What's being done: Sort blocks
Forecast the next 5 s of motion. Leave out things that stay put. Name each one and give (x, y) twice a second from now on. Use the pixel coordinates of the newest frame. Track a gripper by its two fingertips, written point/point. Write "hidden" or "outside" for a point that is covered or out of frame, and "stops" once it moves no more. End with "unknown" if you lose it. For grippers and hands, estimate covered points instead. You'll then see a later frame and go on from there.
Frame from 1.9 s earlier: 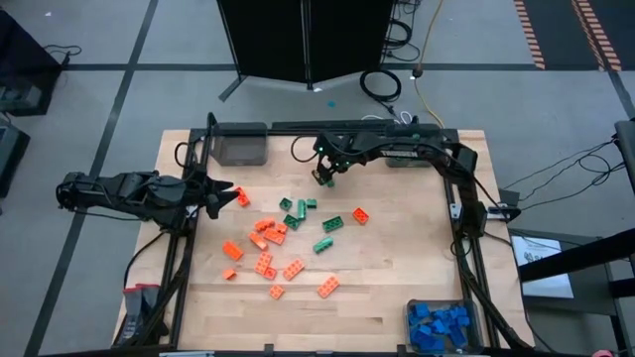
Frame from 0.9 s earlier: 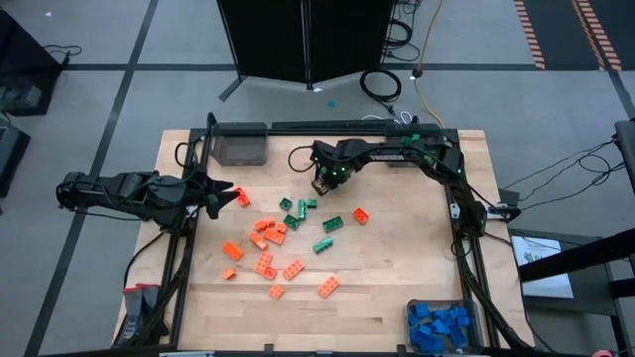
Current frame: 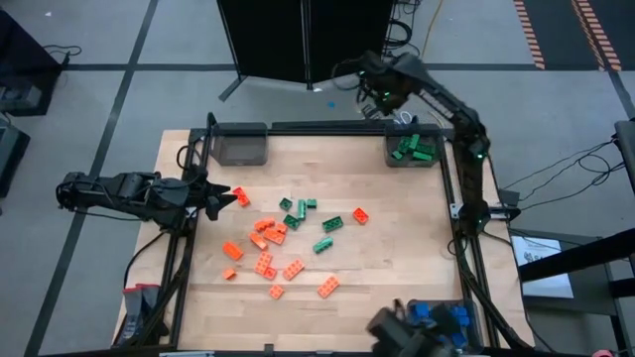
wide dark green brick: (333, 224) (333, 224) (333, 224) (333, 224) (333, 224) (333, 224) (333, 224) hidden hidden (348, 167) hidden
robot's right gripper: (388, 110)/(392, 108) (403, 141)/(407, 139) (391, 148)/(396, 147) (389, 152)/(401, 149) (370, 141)/(379, 136) (334, 197)/(335, 184) (334, 227)/(331, 210) (334, 232)/(331, 216) (335, 220)/(334, 214) (346, 155)/(348, 148) (406, 123)/(412, 119)

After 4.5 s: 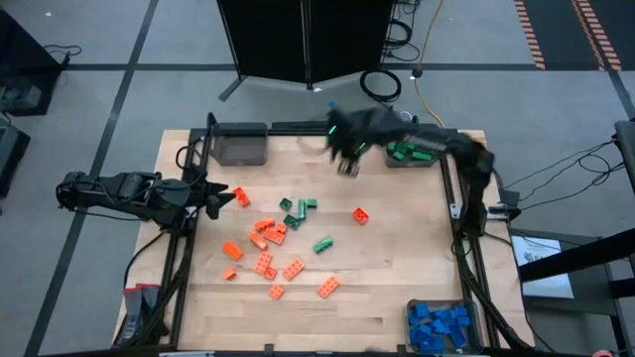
wide dark green brick: (348, 167) hidden (405, 141) (404, 142) (404, 144) (404, 145) (404, 145) (404, 145) (404, 145) hidden hidden
small green brick: (312, 203) (312, 203) (312, 203) (312, 203) (312, 203) (312, 203) (312, 203) (312, 203) (312, 203) (333, 189) (369, 164)
robot's right gripper: (346, 155)/(348, 148) (406, 123)/(412, 119) (421, 142)/(427, 139) (423, 143)/(433, 139) (398, 145)/(409, 140) (326, 167)/(330, 155) (315, 197)/(317, 185) (310, 202)/(312, 190) (310, 206)/(311, 199) (313, 174)/(314, 170) (391, 117)/(394, 114)

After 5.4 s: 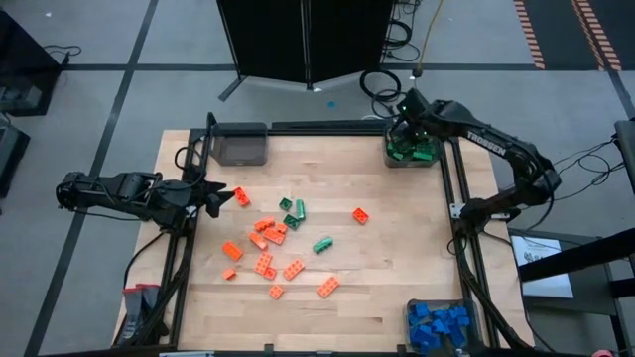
long green brick: (301, 209) (301, 209) (301, 209) (301, 209) (301, 209) hidden hidden (301, 209) (301, 209) (301, 210) (317, 193)
robot's right gripper: (409, 137)/(413, 135) (407, 150)/(411, 148) (401, 148)/(413, 143) (342, 137)/(352, 131) (303, 191)/(313, 185) (294, 210)/(304, 203) (297, 215)/(306, 207) (296, 196)/(306, 189) (297, 204)/(307, 197) (299, 212)/(309, 206) (305, 217)/(310, 212)

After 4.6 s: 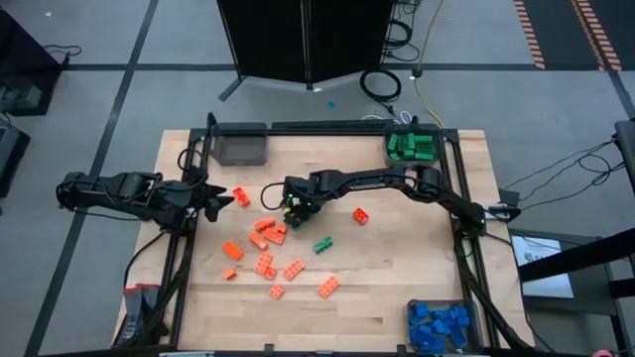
long green brick: (301, 210) (321, 189) (342, 168) (361, 154) (380, 150) (398, 145) (409, 143) (411, 144) (411, 142) hidden hidden
long green brick: (322, 245) (322, 245) (322, 245) (322, 245) (322, 245) (322, 245) (322, 245) (322, 245) (322, 245) (331, 231) (345, 208)
robot's right gripper: (300, 215)/(309, 208) (306, 217)/(311, 212) (325, 185)/(330, 179) (389, 138)/(395, 133) (422, 140)/(428, 136) (421, 150)/(428, 148) (419, 148)/(434, 144) (358, 164)/(365, 158) (328, 231)/(325, 218) (326, 250)/(322, 236) (326, 243)/(324, 238)

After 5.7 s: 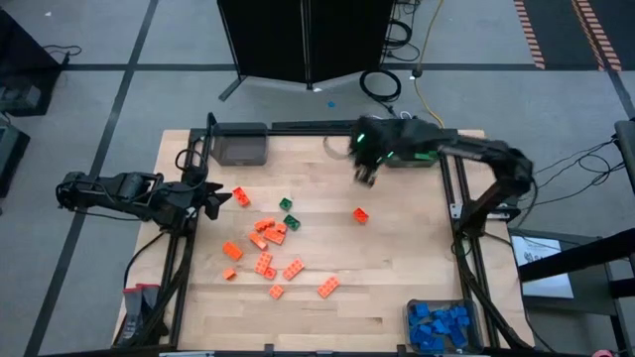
long green brick: (364, 176) hidden hidden (401, 146) stops
robot's right gripper: (359, 164)/(360, 160) (402, 126)/(405, 123) (411, 141)/(415, 139) (416, 151)/(420, 149) (418, 152)/(430, 147) (393, 131)/(404, 126) (316, 177)/(321, 167) (294, 222)/(298, 207) (292, 217)/(298, 202) (287, 225)/(295, 210) (290, 229)/(298, 215)

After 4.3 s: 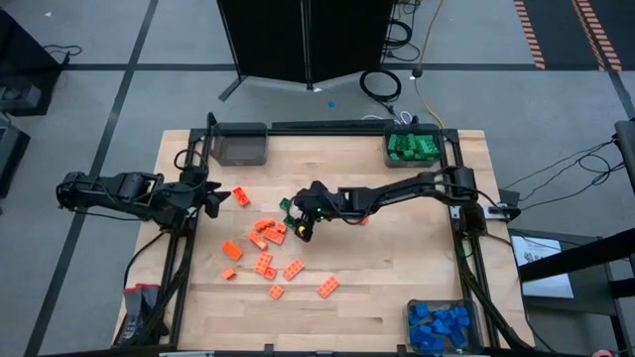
dark green brick: (292, 222) (292, 222) (292, 221) (297, 218) hidden hidden hidden hidden hidden (401, 143) (401, 143)
robot's right gripper: (288, 220)/(295, 205) (286, 227)/(294, 213) (295, 226)/(301, 217) (293, 213)/(297, 207) (365, 148)/(371, 143) (397, 135)/(405, 133) (398, 143)/(405, 141) (388, 144)/(404, 141) (328, 142)/(335, 135) (288, 193)/(294, 181) (284, 195)/(292, 181)

